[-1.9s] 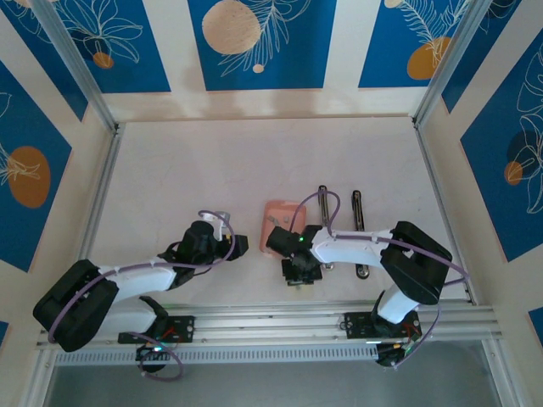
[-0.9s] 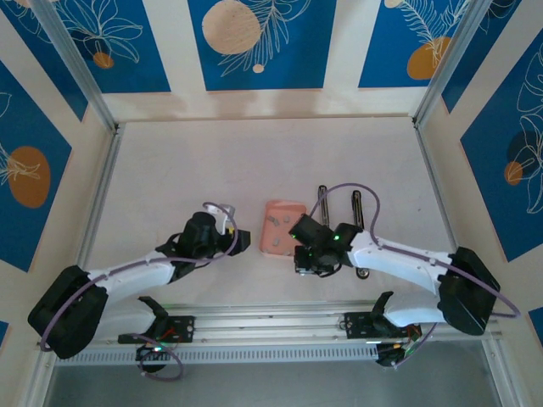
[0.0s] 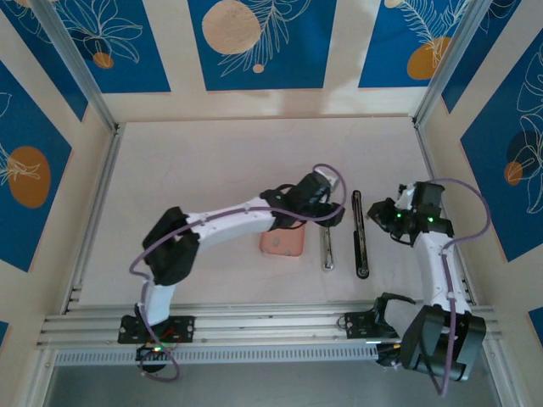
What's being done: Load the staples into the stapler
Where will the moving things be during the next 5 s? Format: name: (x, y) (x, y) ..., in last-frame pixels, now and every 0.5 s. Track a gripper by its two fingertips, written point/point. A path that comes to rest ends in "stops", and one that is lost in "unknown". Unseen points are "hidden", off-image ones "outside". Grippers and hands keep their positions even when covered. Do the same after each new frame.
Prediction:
robot's left gripper: (321, 206)/(339, 213) (349, 216)/(365, 224) (353, 227)/(369, 236) (358, 230)/(367, 236) (354, 227)/(368, 236) (323, 211)/(339, 222) (291, 226)/(307, 237) stops
robot's right gripper: (369, 212)/(371, 214) (387, 211)/(389, 214) (390, 214)/(392, 216) (387, 214)/(389, 216) (385, 211)/(387, 213) (373, 216)/(375, 217) (356, 243)/(359, 245) (357, 256)/(360, 258) stops

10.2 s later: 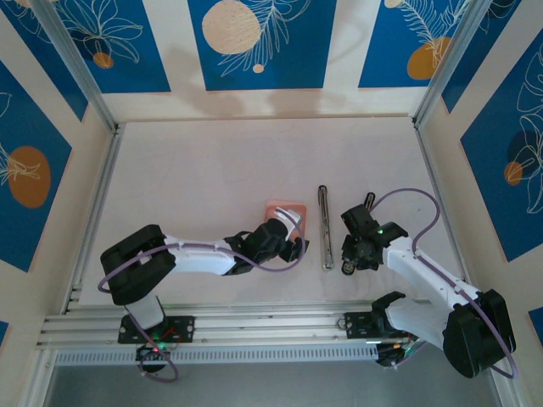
beige stapler: (326, 228) (326, 228) (326, 228) (324, 228) (323, 229) (321, 229) (321, 232) (320, 239) (319, 248) (317, 255) (314, 262)
robot's left gripper: (289, 229)/(305, 239) (289, 229)/(305, 239) (276, 219)/(293, 225) (265, 207)/(282, 211) (261, 203)/(279, 206) (260, 203)/(278, 206) (256, 204)/(273, 207) (255, 205)/(272, 208) (268, 209)/(281, 223) (283, 226)/(287, 243) (288, 234)/(288, 250)
robot's right gripper: (351, 256)/(356, 258) (350, 254)/(357, 257) (331, 231)/(346, 235) (321, 212)/(337, 215) (324, 207)/(331, 208) (316, 202)/(322, 202) (313, 205)/(318, 205) (311, 213)/(316, 211) (303, 224)/(307, 221) (296, 239)/(298, 233) (290, 256)/(291, 250)

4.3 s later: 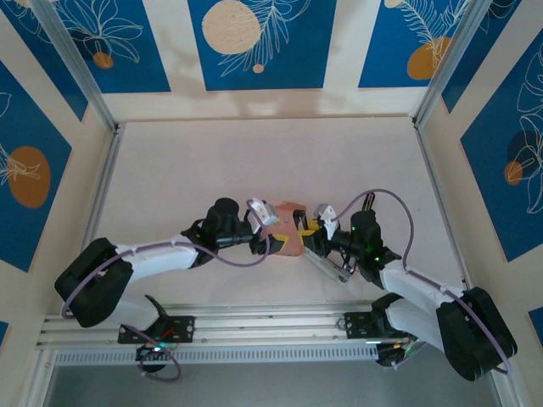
beige stapler: (318, 252) (315, 259) (312, 266) (305, 268) (297, 266) (281, 263) (270, 263) stops
robot's left gripper: (279, 219)/(287, 237) (286, 232)/(288, 248) (290, 238)/(289, 251) (289, 243)/(288, 251) (282, 242)/(282, 250) (268, 249)/(269, 256) (257, 250)/(257, 257) (257, 251)/(257, 258) (259, 250)/(258, 257) (261, 249)/(260, 256) (265, 250)/(265, 257)
robot's right gripper: (299, 231)/(302, 226) (292, 248)/(294, 242) (288, 260)/(289, 253) (286, 262)/(287, 256) (281, 260)/(283, 247) (281, 257)/(284, 242) (283, 254)/(290, 247) (289, 261)/(298, 261) (290, 265)/(297, 266) (292, 269)/(297, 271) (290, 270)/(293, 271)

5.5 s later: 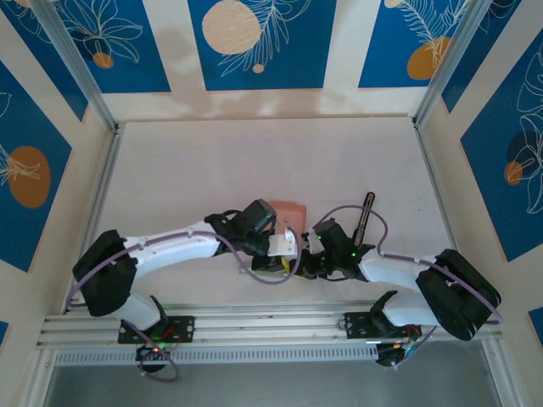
beige stapler: (268, 266) (270, 267) (271, 267) (269, 260) (261, 250) (235, 229) (230, 218) stops
robot's left gripper: (287, 259)/(286, 266) (293, 260)/(293, 266) (300, 268)/(300, 273) (301, 263)/(302, 268) (269, 225)/(272, 228) (237, 202)/(241, 203) (230, 192)/(234, 192) (226, 186)/(239, 185) (222, 208)/(234, 207) (230, 211)/(241, 211) (233, 209)/(245, 210)
robot's right gripper: (287, 271)/(289, 271) (298, 269)/(303, 271) (314, 266)/(321, 269) (316, 269)/(322, 272) (314, 260)/(320, 263) (309, 254)/(315, 257) (308, 255)/(315, 258) (307, 250)/(316, 254) (334, 227)/(347, 234) (355, 207)/(371, 214) (359, 204)/(371, 208)

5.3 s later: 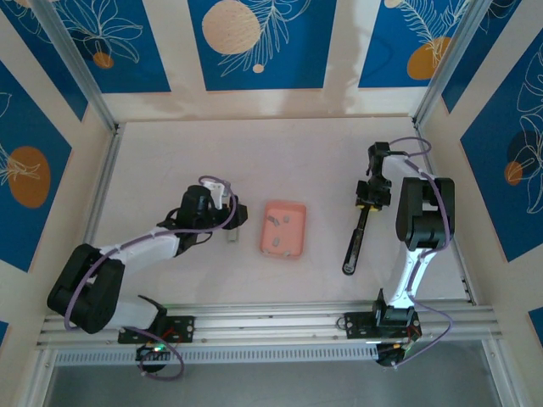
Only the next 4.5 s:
black stapler: (359, 234) (350, 240) (341, 245) (333, 252) (315, 267) (308, 278) (304, 278) (301, 276) (288, 265) (267, 268)
robot's left gripper: (235, 209)/(246, 210) (236, 205)/(247, 207) (244, 202)/(253, 207) (250, 204)/(257, 215) (264, 216)/(266, 233) (280, 239)/(277, 257) (285, 245)/(281, 261) (285, 251)/(283, 260) (277, 248)/(276, 255) (262, 252)/(261, 259)
robot's right gripper: (361, 207)/(370, 208) (352, 204)/(358, 204) (331, 203)/(336, 203) (314, 225)/(317, 220) (295, 251)/(296, 245) (284, 265)/(285, 259) (280, 265)/(281, 259) (277, 263)/(278, 257) (280, 250)/(289, 238) (287, 245)/(297, 247)

